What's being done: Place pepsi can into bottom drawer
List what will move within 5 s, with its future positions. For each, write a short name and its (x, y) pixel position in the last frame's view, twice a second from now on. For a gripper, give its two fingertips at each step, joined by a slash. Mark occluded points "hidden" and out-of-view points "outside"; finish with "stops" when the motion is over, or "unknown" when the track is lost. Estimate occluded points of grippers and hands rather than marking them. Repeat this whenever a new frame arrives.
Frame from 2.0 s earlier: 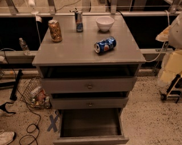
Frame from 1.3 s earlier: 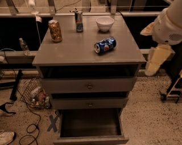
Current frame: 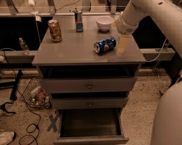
blue pepsi can: (105, 45) (105, 45) (105, 45) (105, 45) (107, 44) (108, 47) (101, 62) (93, 79) (92, 85) (87, 104) (82, 118)
robot gripper: (112, 25)/(119, 55) (107, 27)/(115, 55) (106, 32)/(112, 54) (106, 38)/(110, 51) (108, 39)/(112, 49) (109, 41)/(115, 53) (103, 56)/(110, 68) (95, 72)/(102, 85) (95, 78)/(101, 91) (90, 98)/(95, 111) (86, 113)/(88, 126)

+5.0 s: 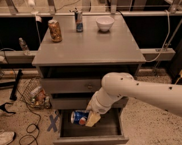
blue pepsi can: (82, 118) (80, 119) (78, 121) (78, 121) (79, 122) (80, 123) (81, 125) (82, 125) (83, 124) (85, 123) (85, 123)
robot gripper: (86, 113)/(88, 126) (84, 114)/(84, 128) (82, 116)/(80, 130) (82, 116)/(80, 130) (82, 117)/(80, 130) (84, 119)/(82, 131) (84, 121)/(83, 132) (85, 121)/(83, 132) (86, 120)/(85, 130) (88, 119)/(86, 129) (88, 118)/(86, 129)

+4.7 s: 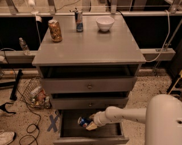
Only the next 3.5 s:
blue pepsi can: (86, 123) (85, 123) (84, 122) (83, 123) (83, 123) (83, 126) (83, 128) (84, 127)
robot gripper: (88, 118)/(87, 129) (87, 118)/(86, 128) (87, 118)/(85, 128) (86, 117)/(85, 127) (86, 116)/(84, 127) (87, 114)/(85, 130) (89, 112)/(85, 134) (89, 112)/(85, 134)

